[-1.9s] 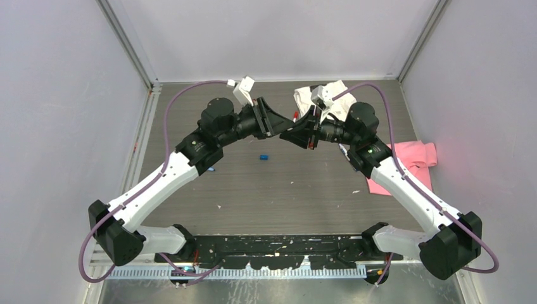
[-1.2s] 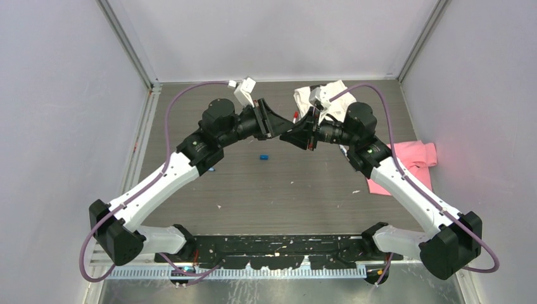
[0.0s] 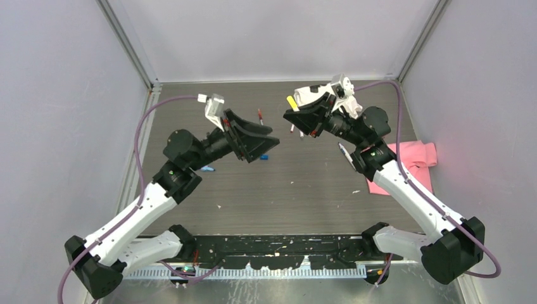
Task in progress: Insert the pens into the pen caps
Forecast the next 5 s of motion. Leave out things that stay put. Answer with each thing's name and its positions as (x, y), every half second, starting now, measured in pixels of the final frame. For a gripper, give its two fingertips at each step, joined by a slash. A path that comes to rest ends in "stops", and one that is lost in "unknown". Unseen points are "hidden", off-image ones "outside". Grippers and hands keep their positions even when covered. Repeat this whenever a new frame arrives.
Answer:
robot's left gripper: (273, 129)/(280, 139) (304, 133)/(311, 143) (312, 126)/(317, 133) (317, 126)/(318, 127) (312, 125)/(313, 126) (309, 123)/(310, 124) (307, 126)/(308, 127) (306, 128)/(307, 129) (272, 125)/(281, 143) (285, 93)/(292, 100) (291, 93)/(294, 97)
robot's right gripper: (285, 113)/(287, 110) (287, 106)/(289, 103) (288, 105)/(290, 102) (289, 104)/(291, 101) (289, 107)/(292, 103) (288, 112)/(291, 107) (289, 117)/(291, 111) (287, 117)/(288, 114) (287, 122)/(288, 118) (287, 127)/(288, 123) (286, 128)/(287, 124)

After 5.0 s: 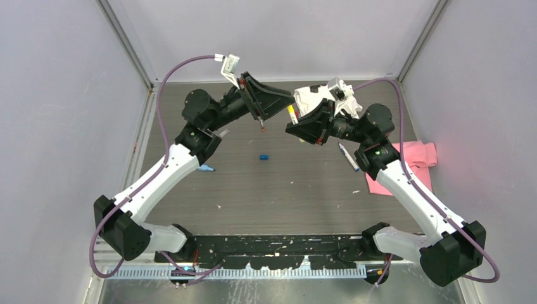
white marker with yellow cap: (294, 120) (294, 120) (294, 121) (294, 121) (292, 122) (289, 122) (288, 121) (286, 113) (278, 113) (280, 112) (283, 119)
robot's left gripper: (291, 93)/(294, 97) (293, 94)/(295, 97) (293, 94)/(296, 98) (294, 99)/(297, 102) (294, 106)/(295, 107) (287, 103)/(288, 104) (280, 110)/(281, 111) (280, 102)/(280, 102) (270, 103)/(271, 103) (275, 101)/(275, 102) (280, 105)/(281, 107)
robot's right gripper: (286, 128)/(287, 124) (286, 128)/(287, 124) (286, 128)/(287, 125) (286, 128)/(287, 124) (286, 129)/(287, 126) (282, 126)/(282, 122) (278, 125)/(278, 122) (275, 117)/(275, 113) (266, 117)/(267, 115) (267, 116)/(267, 113) (269, 121)/(270, 118)

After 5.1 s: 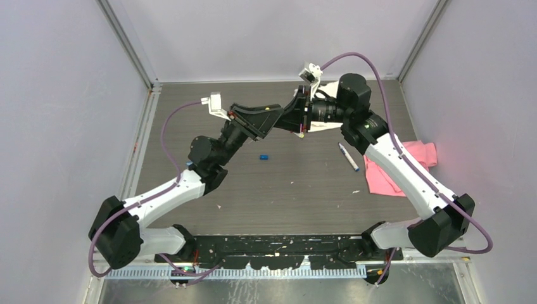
white marker with yellow cap: (284, 122) (291, 123) (296, 123) (297, 120) (297, 118) (294, 116) (294, 119) (294, 124) (294, 125) (293, 127) (302, 136)
robot's left gripper: (281, 107)/(284, 109) (266, 114)/(275, 118) (284, 137)/(290, 147) (304, 131)/(309, 139) (311, 130)/(311, 131) (306, 127)/(306, 128) (289, 132)/(295, 143) (273, 101)/(278, 109) (286, 104)/(286, 105) (286, 107)/(286, 108) (271, 113)/(276, 114)
robot's right gripper: (269, 123)/(270, 120) (279, 123)/(280, 120) (283, 119)/(284, 116) (284, 116)/(285, 114) (285, 115)/(286, 112) (287, 122)/(289, 117) (289, 123)/(290, 121) (289, 128)/(290, 126) (289, 129)/(290, 126) (288, 128)/(288, 125) (290, 139)/(291, 137)

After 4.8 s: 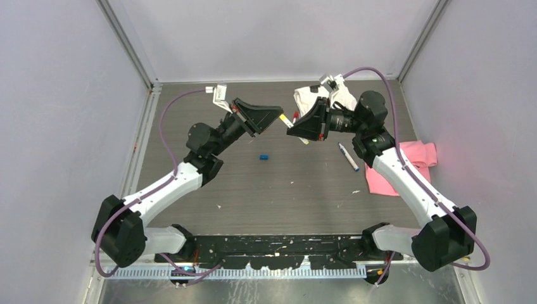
white marker with yellow cap: (293, 128) (313, 145) (318, 146) (306, 127) (294, 126) (291, 126) (291, 126) (289, 126) (288, 126) (288, 126) (293, 122)
robot's left gripper: (282, 109)/(283, 110) (233, 111)/(244, 109) (234, 135)/(249, 131) (239, 130)/(255, 124) (239, 129)/(253, 123) (231, 131)/(245, 125) (230, 149)/(242, 143) (215, 157)/(226, 150) (219, 159)/(231, 151) (222, 157)/(234, 149) (223, 156)/(233, 148)
robot's right gripper: (287, 131)/(287, 129) (309, 149)/(311, 147) (316, 151)/(319, 150) (302, 122)/(305, 122) (299, 122)/(304, 122) (305, 125)/(312, 121) (314, 142)/(314, 130) (299, 136)/(300, 125) (298, 131)/(299, 123) (296, 131)/(297, 127) (296, 131)/(298, 129)

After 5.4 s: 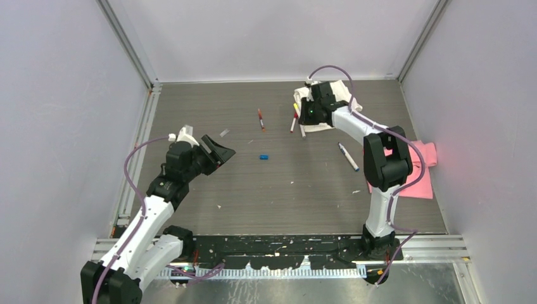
robot's left gripper: (223, 159)/(233, 151) (223, 159)/(233, 151) (224, 159)/(233, 150) (225, 160)/(234, 151) (225, 156)/(235, 148) (222, 148)/(237, 137) (243, 164)/(252, 156) (262, 162)/(267, 152) (262, 162)/(266, 152) (261, 161)/(262, 159) (258, 164)/(260, 163)
robot's right gripper: (299, 123)/(303, 123) (303, 129)/(307, 130) (300, 129)/(303, 130) (296, 130)/(302, 131) (296, 120)/(307, 119) (328, 146)/(340, 140) (342, 163)/(356, 159) stops

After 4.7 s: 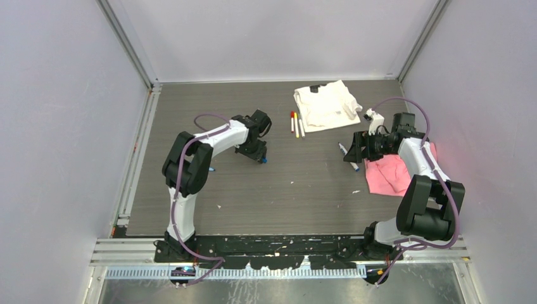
small blue pen cap: (263, 160) (258, 167) (257, 167) (253, 175) (249, 181) (247, 184) (247, 184) (252, 176) (257, 168) (269, 153) (277, 141)
white marker with blue end: (348, 156) (348, 156) (348, 156) (348, 156) (348, 157) (347, 159) (345, 160) (340, 157) (334, 154) (321, 155) (307, 161)
robot's left gripper: (261, 161)/(262, 159) (257, 166)/(259, 164) (256, 167)/(259, 166) (252, 174)/(255, 173) (246, 182)/(248, 181) (244, 183)/(248, 182) (243, 183)/(248, 182) (245, 183)/(246, 183) (251, 175)/(252, 174) (271, 143)/(272, 141) (277, 130)/(278, 129)
robot's right gripper: (344, 159)/(358, 156) (345, 162)/(358, 158) (343, 161)/(355, 158) (344, 161)/(354, 158) (346, 161)/(350, 160) (346, 162)/(350, 161) (345, 164)/(348, 163) (343, 164)/(346, 163) (337, 159)/(339, 158) (317, 158)/(318, 157) (302, 170)/(302, 169)

